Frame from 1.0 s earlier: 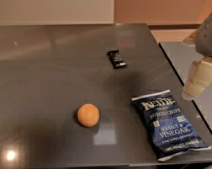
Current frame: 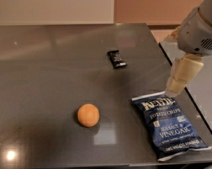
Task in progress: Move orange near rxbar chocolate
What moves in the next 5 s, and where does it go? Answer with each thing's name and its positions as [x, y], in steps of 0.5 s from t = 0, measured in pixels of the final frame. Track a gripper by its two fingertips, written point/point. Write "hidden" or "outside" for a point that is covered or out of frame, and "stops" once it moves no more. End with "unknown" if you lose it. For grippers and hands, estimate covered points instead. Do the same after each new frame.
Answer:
orange: [88, 115] [88, 115] [88, 115] [88, 115] [88, 115] [88, 115] [88, 115] [89, 114] [93, 108] [105, 91] [116, 75]
robot gripper: [170, 94]/[165, 40] [148, 105]/[139, 52] [126, 120]/[114, 68] [113, 130]/[100, 79] [104, 137]/[92, 85] [98, 141]/[86, 90] [94, 140]/[82, 96] [90, 129]/[83, 102] [92, 119]/[88, 98] [103, 101]/[100, 83] [114, 84]/[113, 67]

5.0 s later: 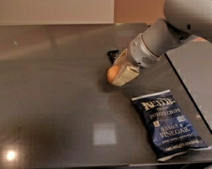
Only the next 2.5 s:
orange: [116, 75] [121, 72] [125, 69] [129, 67] stops
robot gripper: [114, 84]/[113, 67] [119, 80]/[118, 65] [123, 77]/[122, 62] [127, 74]/[126, 60] stops

